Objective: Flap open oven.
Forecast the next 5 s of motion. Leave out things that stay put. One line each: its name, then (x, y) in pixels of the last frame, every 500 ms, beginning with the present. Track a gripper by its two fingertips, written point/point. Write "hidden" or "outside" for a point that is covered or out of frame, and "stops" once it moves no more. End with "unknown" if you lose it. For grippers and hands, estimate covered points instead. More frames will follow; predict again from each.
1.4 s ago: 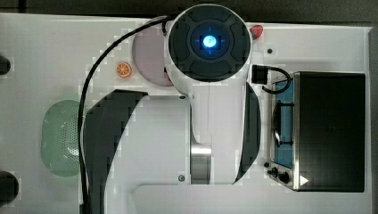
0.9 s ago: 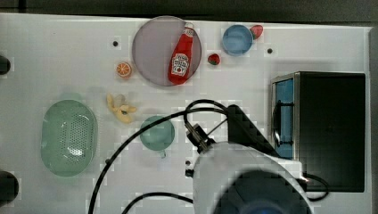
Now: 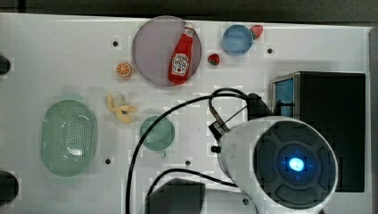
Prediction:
blue oven door with black handle: (284, 123) (284, 123) (284, 123) (284, 123) (284, 123) (284, 123) (283, 123) (266, 122) (253, 121) stops
gripper: (233, 154)/(225, 144) (263, 144)/(251, 137) (303, 130)/(291, 127) (300, 131)/(289, 129) (296, 126)/(286, 125) (291, 127)/(282, 126) (279, 124)/(268, 124) (253, 120)/(244, 121) (234, 125)/(227, 125) (229, 124)/(222, 124) (218, 114)/(211, 111)

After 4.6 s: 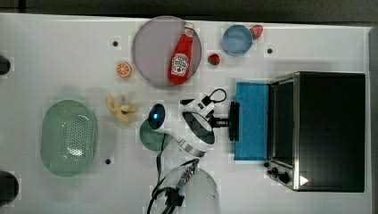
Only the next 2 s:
gripper: (227, 124)/(220, 124) (216, 108)/(209, 104) (207, 118)/(199, 110) (217, 133)/(209, 122) (222, 134)/(213, 122)

